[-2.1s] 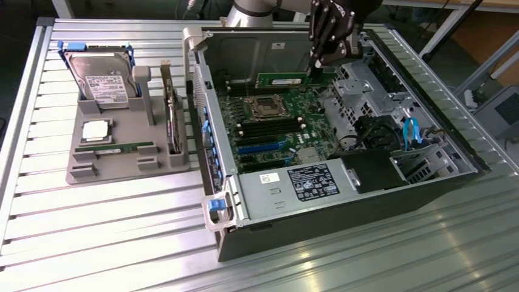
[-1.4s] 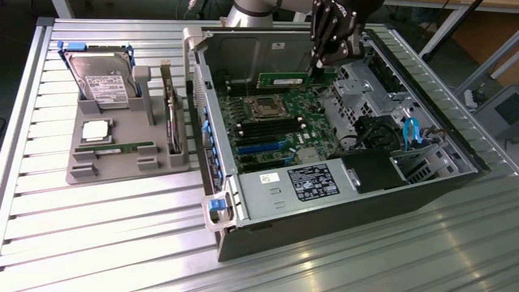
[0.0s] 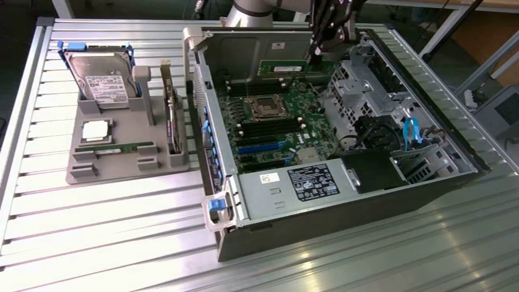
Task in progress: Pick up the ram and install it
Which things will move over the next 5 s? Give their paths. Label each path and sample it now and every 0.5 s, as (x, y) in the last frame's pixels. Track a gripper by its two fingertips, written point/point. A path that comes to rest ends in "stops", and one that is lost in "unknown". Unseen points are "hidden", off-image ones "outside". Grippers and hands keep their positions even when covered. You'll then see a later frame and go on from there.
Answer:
green RAM stick: (296, 67) (295, 65) (294, 67) (293, 71) (291, 75) (289, 80) (287, 84) (286, 86) (286, 87) (284, 92) (282, 97)
gripper: (312, 62)/(312, 62) (310, 57)/(310, 58) (310, 58)/(310, 58) (307, 64)/(307, 65) (304, 73)/(304, 73) (301, 81)/(301, 81) (301, 81)/(301, 81) (301, 81)/(301, 81) (300, 82)/(300, 82) (298, 87)/(298, 88) (296, 91)/(297, 91)

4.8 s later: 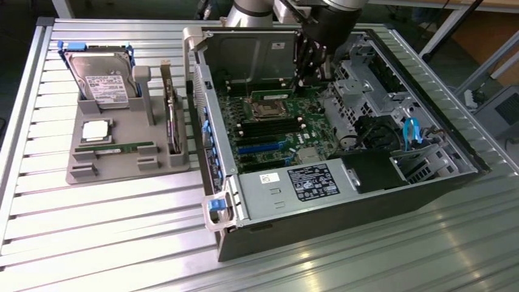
green RAM stick: (283, 95) (281, 99) (280, 104) (278, 108) (277, 112) (275, 115) (275, 117) (275, 117) (275, 118) stops
gripper: (297, 90)/(297, 90) (295, 94)/(295, 94) (293, 99)/(293, 100) (291, 103)/(292, 104) (290, 109)/(290, 109) (288, 113)/(288, 113) (288, 113)/(288, 113) (288, 113)/(288, 113) (289, 114)/(289, 114) stops

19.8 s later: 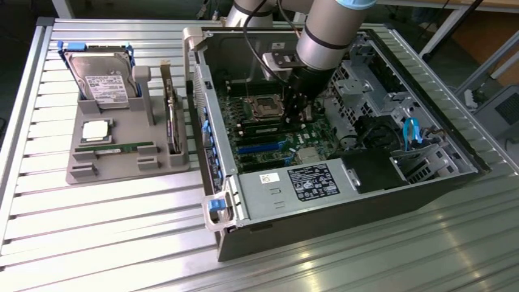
gripper: (285, 125)/(285, 125) (285, 124)/(285, 124) (286, 121)/(286, 121) (285, 123)/(285, 123) (284, 120)/(286, 125) (285, 119)/(287, 124) (288, 110)/(290, 116) (291, 105)/(293, 110) (293, 98)/(296, 104) stops

